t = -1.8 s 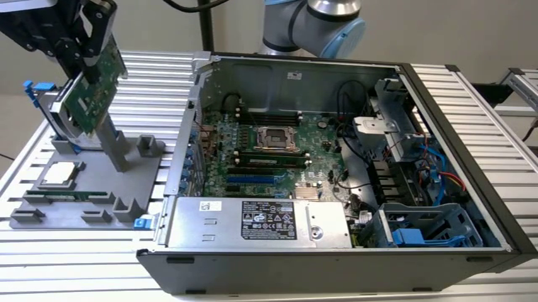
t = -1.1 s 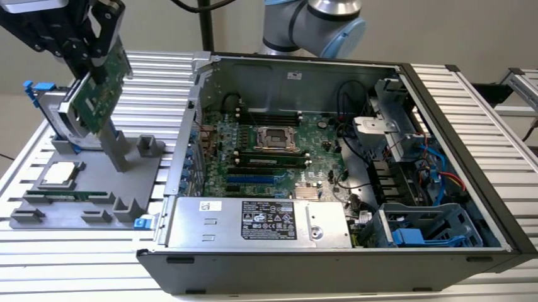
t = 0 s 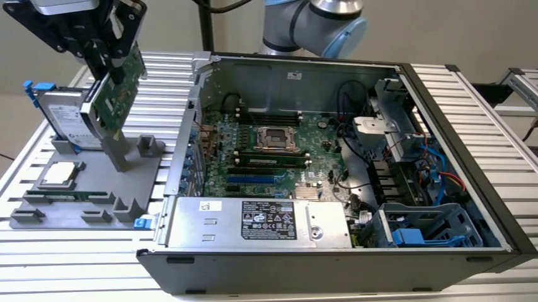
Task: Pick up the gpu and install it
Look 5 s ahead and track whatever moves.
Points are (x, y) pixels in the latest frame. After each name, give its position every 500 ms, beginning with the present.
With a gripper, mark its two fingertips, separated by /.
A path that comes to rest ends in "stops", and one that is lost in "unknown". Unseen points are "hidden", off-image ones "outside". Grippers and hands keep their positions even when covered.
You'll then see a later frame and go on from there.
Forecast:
graphics card: (114, 92) (122, 92) (129, 92) (136, 92) (141, 92) (147, 93) (152, 93) (157, 93) (162, 93) (166, 93) (170, 94)
gripper: (110, 79)/(110, 79) (118, 79)/(118, 79) (126, 79)/(126, 79) (133, 79)/(133, 79) (139, 79)/(139, 79) (145, 80)/(145, 80) (150, 80)/(150, 80) (156, 80)/(156, 80) (161, 80)/(161, 80) (165, 80)/(165, 80) (170, 80)/(170, 80)

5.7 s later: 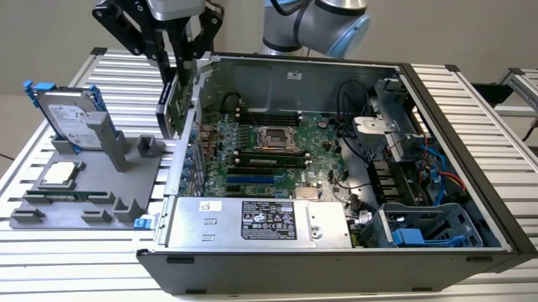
graphics card: (177, 94) (180, 94) (184, 94) (188, 94) (193, 94) (199, 94) (205, 94) (212, 94) (218, 94) (225, 94) (231, 94)
gripper: (176, 81)/(176, 81) (181, 81)/(181, 81) (185, 81)/(185, 81) (190, 81)/(190, 81) (196, 81)/(196, 81) (202, 81)/(202, 81) (209, 82)/(209, 82) (216, 82)/(216, 82) (222, 82)/(222, 82) (228, 82)/(228, 82) (235, 82)/(235, 82)

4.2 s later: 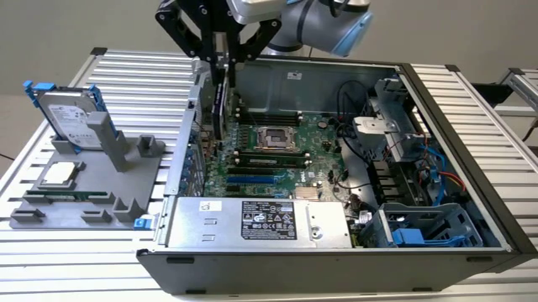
graphics card: (221, 94) (227, 94) (234, 94) (239, 94) (245, 95) (252, 95) (260, 95) (268, 95) (275, 95) (280, 95) (285, 95)
gripper: (225, 82)/(225, 82) (231, 82)/(231, 82) (237, 82)/(237, 82) (242, 82)/(242, 82) (247, 83)/(247, 83) (253, 83)/(253, 83) (260, 83)/(260, 83) (268, 83)/(268, 83) (276, 83)/(276, 83) (284, 84)/(284, 84) (286, 84)/(286, 84)

